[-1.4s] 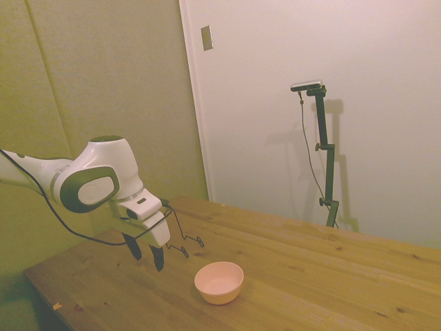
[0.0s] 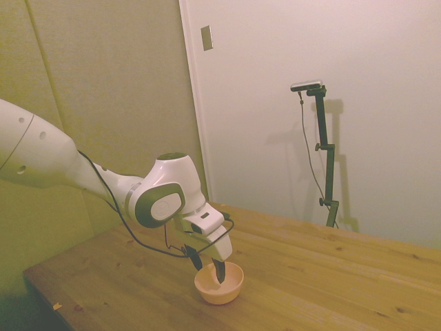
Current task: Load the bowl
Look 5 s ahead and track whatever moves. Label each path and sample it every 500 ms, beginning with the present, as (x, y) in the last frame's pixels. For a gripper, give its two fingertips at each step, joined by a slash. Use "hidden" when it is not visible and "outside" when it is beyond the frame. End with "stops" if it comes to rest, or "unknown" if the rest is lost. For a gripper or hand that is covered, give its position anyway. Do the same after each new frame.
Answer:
pink bowl: (219, 283) (219, 283) (219, 282) (215, 262) (200, 212) (184, 210) (183, 218) (180, 224) (181, 228) (183, 232) (183, 233)
gripper: (220, 278)/(201, 267) (216, 279)/(202, 271) (208, 278)/(201, 274) (208, 258)/(202, 253) (191, 201)/(191, 201) (173, 196)/(173, 196) (170, 206)/(170, 206) (170, 209)/(170, 209) (170, 212)/(170, 212) (173, 216)/(173, 216) (172, 217)/(172, 217)

